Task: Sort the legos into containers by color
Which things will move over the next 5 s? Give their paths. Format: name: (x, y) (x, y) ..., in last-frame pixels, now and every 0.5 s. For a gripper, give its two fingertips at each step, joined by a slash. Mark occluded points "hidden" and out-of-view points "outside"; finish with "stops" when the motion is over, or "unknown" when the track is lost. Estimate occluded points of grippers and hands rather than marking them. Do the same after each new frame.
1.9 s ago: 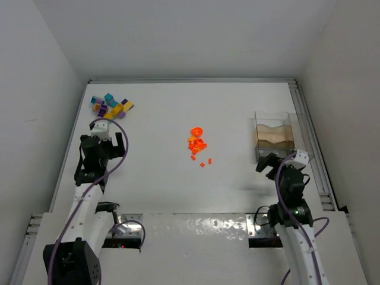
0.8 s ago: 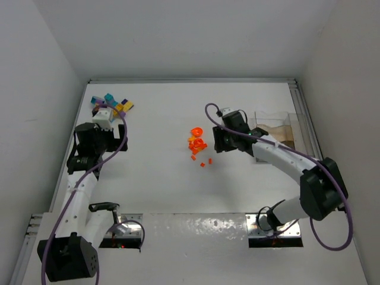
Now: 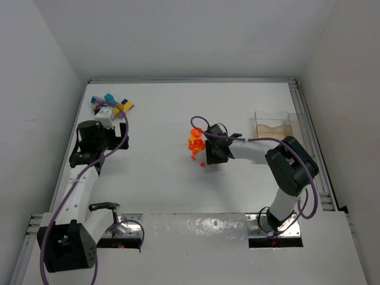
small orange rectangular brick: hidden (211, 161) hidden (271, 145) (268, 150) (267, 153) hidden hidden (267, 153) stops
robot's right gripper: (209, 163)/(215, 162) (212, 160)/(212, 160) (254, 119)/(254, 119) (271, 147)/(271, 147) (271, 147)/(272, 148) (270, 136)/(276, 139) (206, 150)/(216, 144) (199, 164)/(206, 157) (200, 167)/(204, 164) (202, 161)/(203, 161) (269, 141)/(270, 141)

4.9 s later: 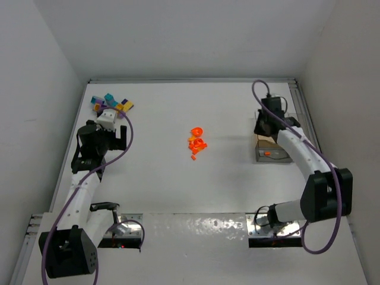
small orange square brick: hidden (271, 151) (273, 154) (276, 159) (276, 159) hidden hidden hidden hidden (276, 159) (276, 159)
small orange lego piece: (204, 146) (204, 146) (204, 146) (204, 146) (204, 146) (204, 146) (204, 146) hidden hidden hidden (280, 150)
robot's left gripper: (107, 132)/(127, 136) (110, 132)/(129, 137) (104, 135)/(120, 141) (113, 134)/(127, 136) (100, 129)/(113, 127) stops
robot's right gripper: (257, 130)/(258, 131) (272, 150)/(273, 150) (270, 150)/(274, 152) (270, 144)/(280, 147) (226, 122)/(237, 120) (211, 136)/(213, 136) (207, 149)/(210, 148) (204, 147)/(209, 145) (206, 144)/(206, 144) (268, 128)/(268, 128) (273, 148)/(278, 150)

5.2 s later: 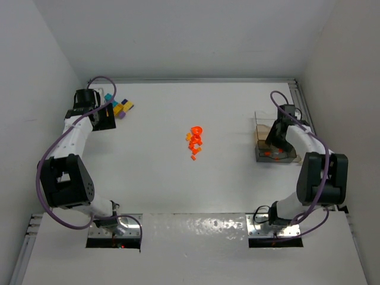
small orange rectangular brick: (193, 157) (193, 157) (193, 157) (193, 157) (211, 157) (245, 156) (279, 156) (283, 156) (283, 156) hidden hidden
robot's left gripper: (100, 129)/(114, 127) (100, 129)/(114, 127) (100, 128)/(114, 126) (100, 128)/(114, 126) (100, 128)/(114, 126) (100, 128)/(114, 126) (113, 127)/(125, 129) (137, 138)/(146, 144) (133, 136)/(147, 145) (105, 125)/(123, 129) (102, 128)/(121, 131)
robot's right gripper: (271, 146)/(282, 150) (271, 132)/(277, 134) (192, 150)/(200, 143) (190, 161)/(195, 157) (190, 158)/(193, 156) (204, 145)/(204, 145) (278, 146)/(278, 146) (274, 148)/(284, 153) (256, 122)/(266, 122) (209, 137)/(215, 135) (198, 148)/(203, 146)

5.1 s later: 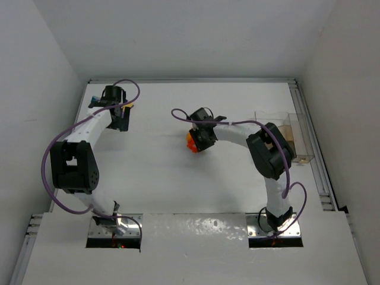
small light-orange brick: hidden (199, 148) (202, 149) hidden (270, 133) (267, 138) hidden hidden hidden hidden (267, 138)
robot's left gripper: (102, 128)/(121, 130) (101, 127)/(120, 130) (100, 127)/(119, 129) (116, 122)/(134, 130) (138, 137)/(152, 146) (128, 135)/(145, 145) (117, 118)/(138, 122) (112, 129)/(132, 134) (110, 128)/(131, 133) stops
robot's right gripper: (199, 150)/(203, 148) (198, 148)/(201, 146) (201, 147)/(202, 147) (267, 119)/(268, 119) (271, 130)/(274, 130) (272, 124)/(272, 124) (222, 119)/(227, 118) (197, 148)/(203, 145) (198, 145)/(203, 142) (201, 143)/(202, 142) (262, 125)/(264, 126)

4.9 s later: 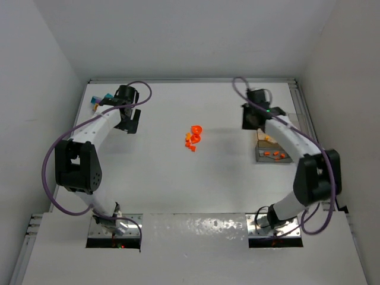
small orange lego piece: hidden (273, 147) (274, 157) hidden hidden hidden hidden (274, 157) stops
orange wedge brick: (193, 148) (193, 148) (193, 148) (193, 148) hidden hidden hidden hidden hidden (268, 154) (268, 154)
robot's left gripper: (108, 127)/(129, 132) (108, 127)/(129, 132) (108, 127)/(129, 132) (108, 125)/(128, 130) (108, 125)/(129, 130) (108, 125)/(129, 130) (107, 125)/(128, 130) (120, 129)/(138, 136) (115, 128)/(134, 136) (96, 126)/(118, 129) (105, 112)/(122, 117)
robot's right gripper: (243, 127)/(245, 127) (273, 146)/(275, 147) (276, 136)/(276, 136) (197, 150)/(208, 144) (191, 148)/(198, 146) (194, 149)/(196, 148) (215, 143)/(215, 143) (275, 143)/(276, 143) (273, 148)/(273, 148) (268, 147)/(278, 151) (258, 131)/(271, 132)

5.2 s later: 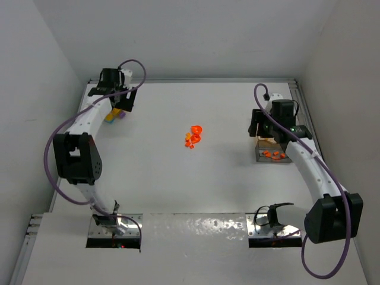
yellow and purple brick assembly: (122, 109) (122, 109) (123, 110) (127, 110) (131, 109) (151, 111) (169, 114) (172, 115) stops
robot's left gripper: (112, 102)/(128, 107) (113, 99)/(126, 102) (118, 107)/(126, 108) (120, 108)/(124, 109) (126, 107)/(130, 108) (155, 109)/(158, 111) (168, 111)/(172, 114) (173, 111)/(176, 114) stops
robot's right gripper: (250, 129)/(263, 129) (227, 124)/(238, 121) (224, 120)/(234, 117) (224, 121)/(234, 118) (220, 123)/(230, 119) (197, 121)/(207, 118) (179, 112)/(190, 115) (182, 108)/(191, 114) (179, 113)/(187, 118) (179, 115)/(182, 117) (181, 120)/(184, 122)

